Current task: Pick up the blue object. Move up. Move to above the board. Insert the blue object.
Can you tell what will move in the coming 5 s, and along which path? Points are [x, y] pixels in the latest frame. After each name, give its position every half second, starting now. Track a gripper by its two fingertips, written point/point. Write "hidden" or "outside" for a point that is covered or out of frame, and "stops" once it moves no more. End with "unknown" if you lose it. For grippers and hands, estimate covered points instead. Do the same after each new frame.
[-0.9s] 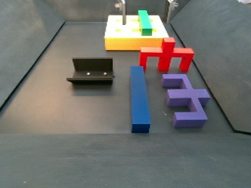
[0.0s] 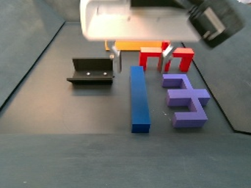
long blue block: [140, 99] [140, 99] [140, 99] [138, 97] [137, 96] [135, 94] [133, 84] [141, 37] [146, 9] hidden hidden
gripper: [120, 68]/[159, 69] [121, 80]/[155, 81] [121, 92]/[152, 93] [129, 91]/[143, 92] [128, 88]/[142, 89] [127, 87]/[141, 88] [126, 79]/[141, 80] [128, 43]/[146, 44] outside outside outside

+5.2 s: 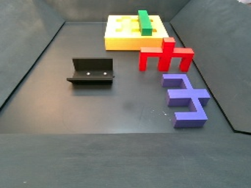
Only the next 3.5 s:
long blue block: hidden hidden hidden [122, 5] [126, 15] [127, 21] stops
gripper: outside outside outside outside [119, 12]/[128, 11] [121, 18]/[130, 18] [121, 20]/[130, 20] [121, 20]/[130, 21]

